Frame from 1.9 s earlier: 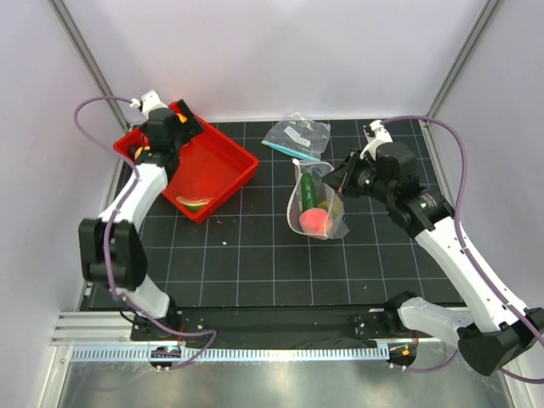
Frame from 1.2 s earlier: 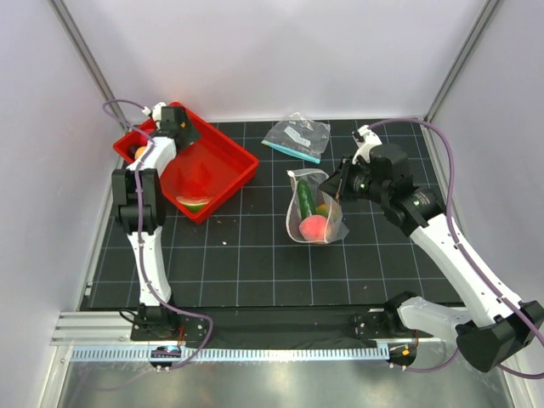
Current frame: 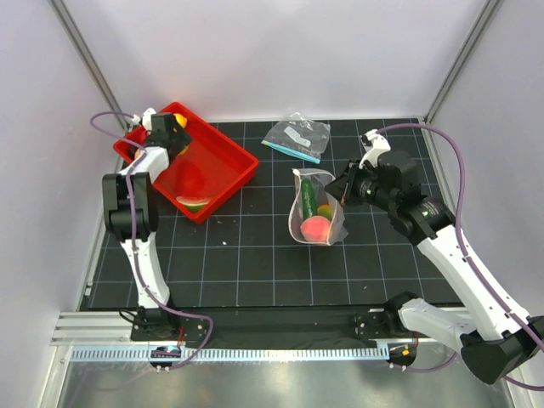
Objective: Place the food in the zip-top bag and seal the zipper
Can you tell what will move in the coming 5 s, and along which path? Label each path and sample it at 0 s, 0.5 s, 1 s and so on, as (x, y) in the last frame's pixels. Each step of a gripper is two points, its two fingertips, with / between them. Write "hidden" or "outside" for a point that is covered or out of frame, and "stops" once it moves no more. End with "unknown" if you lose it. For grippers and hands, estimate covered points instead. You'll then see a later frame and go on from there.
green and yellow mango: (178, 145) (223, 138) (269, 131) (298, 137) (307, 142) (318, 160) (324, 174) (329, 183) (336, 188) (344, 195) (347, 206)
clear zip-top bag with white dots: (317, 209) (318, 209) (320, 209) (319, 206) (316, 199) (320, 201) (326, 206) (332, 202) (340, 199) (344, 199) (339, 200)
pink peach: (316, 229) (317, 228) (319, 228) (318, 225) (315, 216) (318, 218) (324, 224) (329, 220) (333, 217) stops
green cucumber: (309, 201) (310, 200) (312, 200) (312, 197) (310, 191) (315, 194) (322, 200) (330, 196) (341, 190) (346, 188) (342, 190)
small orange and green fruit: (325, 213) (326, 213) (328, 213) (329, 212) (326, 205) (331, 206) (339, 212) (347, 210) (356, 210) (361, 212) hidden
robot's left gripper: (172, 152)/(187, 139) (195, 140)/(210, 127) (261, 133)/(282, 134) (296, 137)/(315, 150) (304, 137)/(319, 154) (317, 155)/(328, 173) (324, 169)/(332, 188) (330, 176)/(336, 196) (337, 185)/(343, 204) (338, 187)/(346, 205) (336, 184)/(347, 206)
robot's right gripper: (327, 187)/(328, 187) (328, 188)/(329, 188) (330, 187)/(331, 187) (331, 189)/(332, 189) (328, 172)/(329, 172) (333, 171)/(334, 171) (339, 183)/(340, 184) (347, 181)/(348, 181) (359, 178)/(360, 178) stops

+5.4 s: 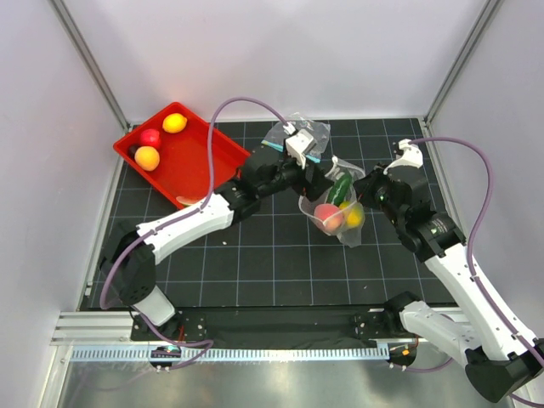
green and yellow mango: (350, 215) (352, 216) (338, 208) (322, 199) (324, 202) (322, 200) (325, 207) (327, 213) (329, 214) (342, 222) (345, 221)
clear zip-top bag with white dots: (335, 201) (336, 202) (327, 197) (317, 191) (318, 191) (316, 189) (319, 194) (321, 199) (321, 197) (326, 203) (326, 204)
pink peach: (328, 217) (331, 218) (322, 212) (312, 206) (312, 211) (308, 207) (312, 211) (316, 214) (315, 211) (321, 214) (322, 216)
green cucumber: (338, 192) (339, 193) (327, 186) (312, 178) (313, 185) (313, 181) (316, 187) (319, 193) (322, 194) (333, 202) (335, 206)
robot's left gripper: (314, 164)/(334, 182) (318, 173)/(328, 181) (327, 177)/(327, 177) (309, 156)/(309, 156) (308, 160)/(308, 160) (308, 162)/(309, 162) (307, 164)/(307, 164) (309, 169)/(309, 169) (301, 165)/(301, 165) (308, 171)/(309, 171) (271, 162)/(296, 162)
robot's right gripper: (356, 183)/(357, 183) (356, 184)/(356, 184) (346, 186)/(347, 186) (339, 188)/(340, 188) (335, 181)/(335, 181) (338, 181)/(339, 181) (341, 181)/(342, 181) (334, 187)/(344, 189) (339, 193)/(340, 193) (344, 192)/(344, 192) (339, 190)/(339, 190)

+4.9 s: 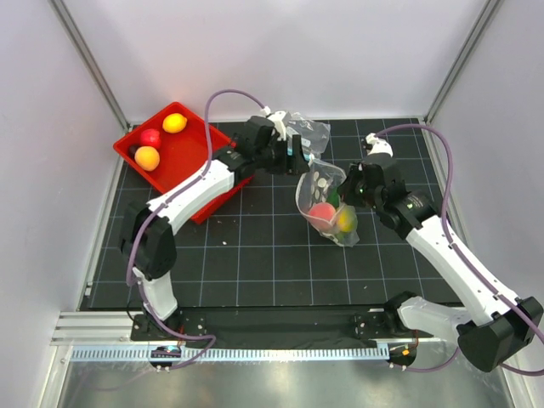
green and yellow mango: (345, 222) (345, 220) (345, 220) (344, 222) (345, 222) (342, 221) (317, 225) (280, 232) (270, 230) (267, 231) (266, 233)
clear zip-top bag with white dots: (326, 204) (326, 203) (326, 204) (326, 205) (328, 205) (326, 206) (311, 203) (284, 215) (274, 215) (271, 217) (269, 221)
pink peach: (322, 216) (321, 214) (321, 213) (322, 215) (323, 215) (318, 216) (306, 211) (284, 216) (280, 209) (280, 211) (281, 216)
green cucumber: (334, 205) (336, 208) (338, 212) (338, 212) (339, 212) (335, 212) (313, 201) (291, 212) (278, 216) (275, 219) (273, 223)
robot's left gripper: (288, 166)/(308, 168) (211, 150)/(237, 140) (212, 159)/(233, 142) (234, 192)/(260, 182) (272, 197)/(299, 195) (291, 191)/(303, 191) (306, 180)/(307, 180) (295, 185)/(295, 185) (280, 188)/(280, 188) (278, 187)/(279, 187) (287, 195)/(287, 195)
robot's right gripper: (340, 190)/(340, 190) (337, 189)/(337, 189) (338, 192)/(338, 192) (335, 196)/(335, 196) (332, 198)/(332, 198) (326, 199)/(326, 199) (317, 204)/(317, 204) (310, 203)/(322, 202) (328, 196)/(341, 196) (313, 208)/(325, 204) (292, 210)/(303, 204)

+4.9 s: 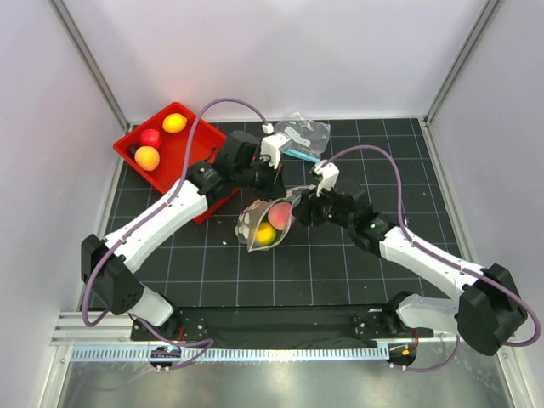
green and yellow mango: (265, 233) (269, 237) (268, 238) (267, 239) (267, 239) (268, 239) (279, 244) (296, 255) (301, 253) (302, 249) (303, 248)
clear zip-top bag with white dots: (269, 221) (271, 225) (272, 228) (273, 229) (273, 229) (273, 229) (283, 233) (296, 238) (300, 234) stops
pink peach: (280, 216) (285, 220) (285, 221) (284, 221) (284, 221) (286, 222) (297, 229) (311, 234) (315, 231) (315, 227) (314, 224)
green cucumber: (273, 223) (274, 228) (276, 232) (276, 233) (276, 233) (276, 233) (279, 233) (286, 237) (289, 235) (291, 234) (294, 236)
robot's left gripper: (286, 194)/(286, 194) (292, 204)/(292, 205) (291, 206)/(291, 206) (287, 204)/(287, 204) (286, 203)/(286, 203) (286, 203)/(286, 203) (295, 210)/(295, 210) (302, 210)/(303, 212) (298, 205)/(310, 220) (304, 218)/(315, 234) (301, 224)/(301, 224)
robot's right gripper: (292, 211)/(303, 205) (298, 205)/(311, 199) (309, 202)/(328, 196) (315, 193)/(333, 192) (305, 207)/(319, 206) (301, 218)/(302, 218) (309, 215)/(309, 215) (308, 211)/(309, 211) (311, 204)/(311, 204) (309, 202)/(309, 202) (309, 199)/(323, 200)

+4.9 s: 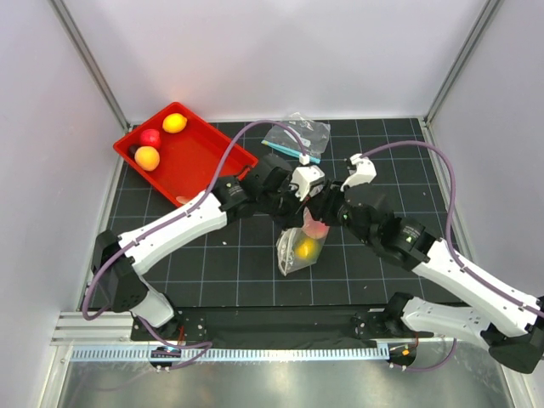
green and yellow mango: (305, 248) (298, 246) (294, 256) (289, 282) (280, 302) (279, 308) (286, 286) (288, 264) (289, 253) (278, 268) (276, 265)
clear zip-top bag with white dots: (303, 236) (297, 231) (292, 234) (288, 254) (281, 276) (279, 287) (282, 270) (286, 250) (289, 240) (282, 251) (285, 253)
pink peach: (315, 224) (311, 221) (309, 230) (306, 256) (301, 278) (301, 287) (305, 269) (308, 254) (311, 247) (303, 259) (300, 262)
green cucumber: (295, 236) (292, 233) (292, 241) (291, 264) (285, 284) (285, 292) (291, 274) (295, 255) (297, 246) (289, 253) (294, 254)
robot's left gripper: (303, 224)/(303, 224) (295, 219)/(295, 220) (285, 224)/(285, 224) (285, 245)/(285, 245) (276, 269)/(276, 270) (273, 285)/(273, 285) (280, 243)/(277, 271) (301, 195)/(309, 215) (305, 216)/(305, 217) (300, 223)/(300, 223) (301, 230)/(301, 230)
robot's right gripper: (307, 201)/(317, 201) (329, 205)/(348, 202) (316, 219)/(335, 207) (313, 240)/(328, 215) (307, 258)/(316, 227) (301, 260)/(302, 252) (304, 242)/(304, 242) (308, 220)/(308, 220) (308, 219)/(315, 213) (304, 229)/(314, 215) (298, 233)/(301, 227)

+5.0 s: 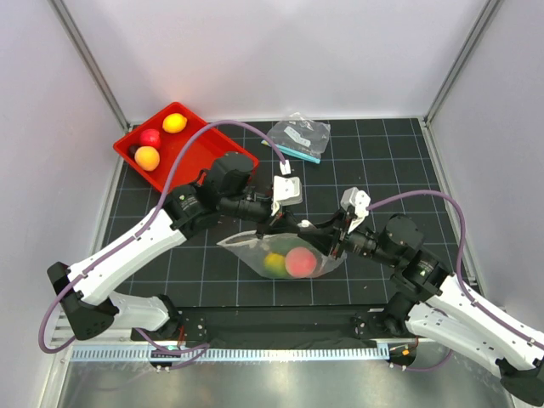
green and yellow mango: (276, 264) (278, 264) (277, 266) (277, 269) (287, 266) (302, 262) (311, 255) (324, 242) (325, 237) (277, 212) (245, 195)
clear zip-top bag with white dots: (286, 253) (287, 253) (287, 255) (286, 256) (300, 254) (318, 249) (329, 240) (347, 229) (349, 224) (303, 200) (268, 181)
pink peach: (300, 262) (300, 265) (300, 267) (299, 269) (313, 267) (332, 262) (342, 255) (355, 245) (357, 242) (307, 220) (273, 200)
green cucumber: (294, 254) (297, 253) (296, 254) (296, 255) (311, 254) (330, 250) (337, 242) (350, 232) (350, 226) (300, 203) (263, 187)
small orange and green fruit: hidden (311, 272) (311, 273) (310, 274) hidden hidden hidden (344, 254) (344, 248) (293, 224) (259, 205)
robot's left gripper: (301, 230)/(301, 230) (302, 221)/(303, 238) (304, 226)/(304, 232) (304, 229)/(304, 231) (305, 228)/(305, 230) (306, 227)/(306, 229) (301, 217)/(302, 219) (294, 200)/(295, 201) (298, 200)/(298, 202) (258, 174)/(260, 175) (203, 156)/(230, 154)
robot's right gripper: (298, 232)/(301, 227) (299, 230)/(299, 230) (293, 236)/(293, 236) (296, 236)/(296, 236) (314, 230)/(314, 230) (353, 223)/(354, 223) (348, 212)/(349, 212) (384, 204)/(384, 204) (397, 205)/(397, 205) (351, 197)/(376, 199) (352, 195)/(378, 198)

